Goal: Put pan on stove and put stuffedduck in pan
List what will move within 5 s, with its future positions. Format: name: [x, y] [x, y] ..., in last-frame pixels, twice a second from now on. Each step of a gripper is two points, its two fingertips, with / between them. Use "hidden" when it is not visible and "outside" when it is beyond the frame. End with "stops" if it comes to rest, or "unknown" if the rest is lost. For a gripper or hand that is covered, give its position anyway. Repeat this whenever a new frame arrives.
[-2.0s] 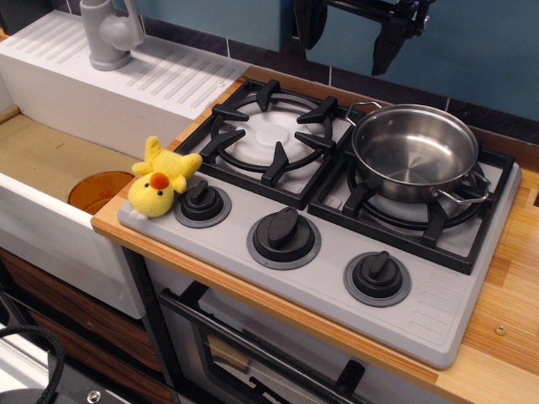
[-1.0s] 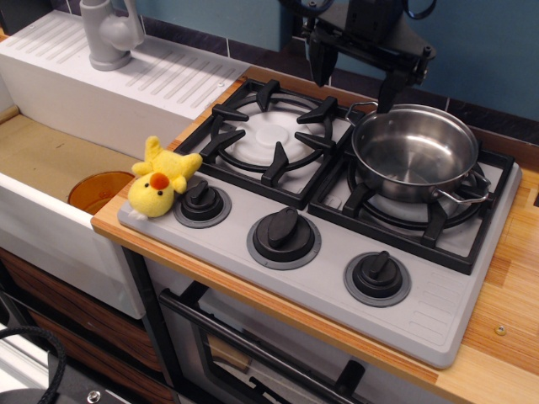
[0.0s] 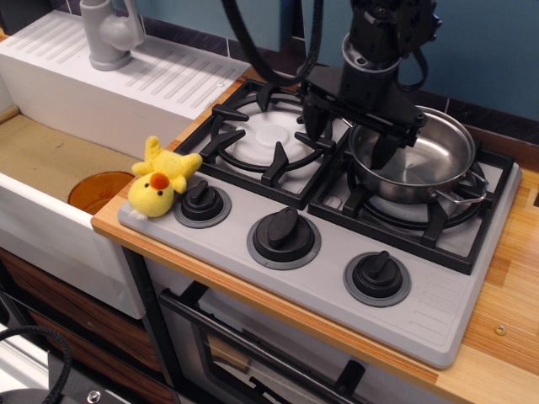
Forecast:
steel pan: [413, 154] [413, 153] [396, 150] [375, 90] [355, 31] [299, 36] [294, 70] [289, 100] [267, 109] stops
black robot gripper: [313, 141]/[376, 169] [332, 145]/[371, 163] [328, 141]/[345, 149] outside outside [237, 17]/[250, 23] [238, 48]/[250, 55] [233, 82]/[246, 90] [205, 95]/[226, 105] [170, 64]/[219, 90] [142, 62]/[197, 92]

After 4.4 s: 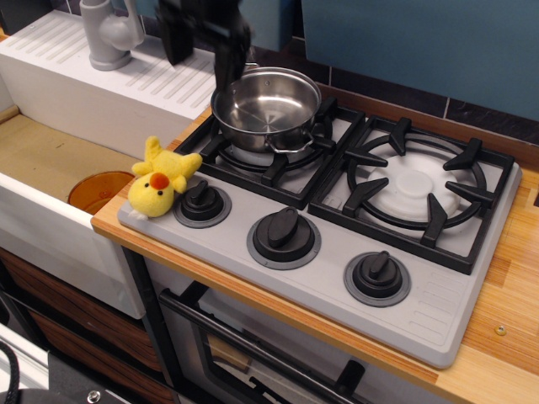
yellow stuffed duck: [161, 178] [161, 178] [161, 178] [161, 178] [161, 178] [161, 178] [159, 178] [158, 178] [158, 178] [158, 179] [149, 162]
black robot gripper: [175, 64]/[223, 90] [147, 62]/[201, 92] [120, 60]/[179, 93] [99, 67]/[162, 102] [105, 107]/[165, 141] [113, 140]/[172, 169] [116, 155]/[176, 183] [120, 171]/[179, 196] [123, 176]/[179, 199] [132, 180]/[172, 198] [128, 162]/[154, 174]

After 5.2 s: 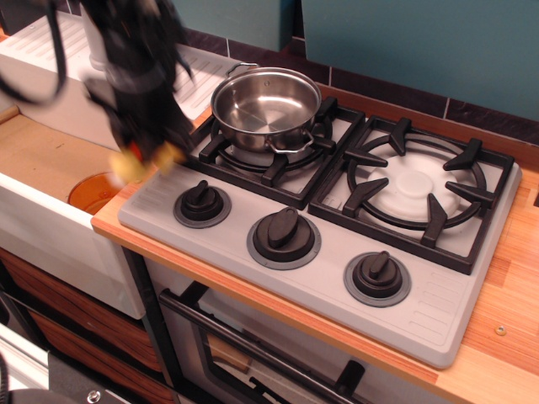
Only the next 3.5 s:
yellow stuffed duck: [145, 153] [100, 27] hidden [202, 0] [228, 5] [244, 27] [256, 109] [264, 111]
black robot gripper: [125, 151]/[147, 162] outside outside outside [224, 0]/[244, 10] [224, 1]/[251, 16] [202, 0]/[262, 22] [199, 0]/[259, 19]

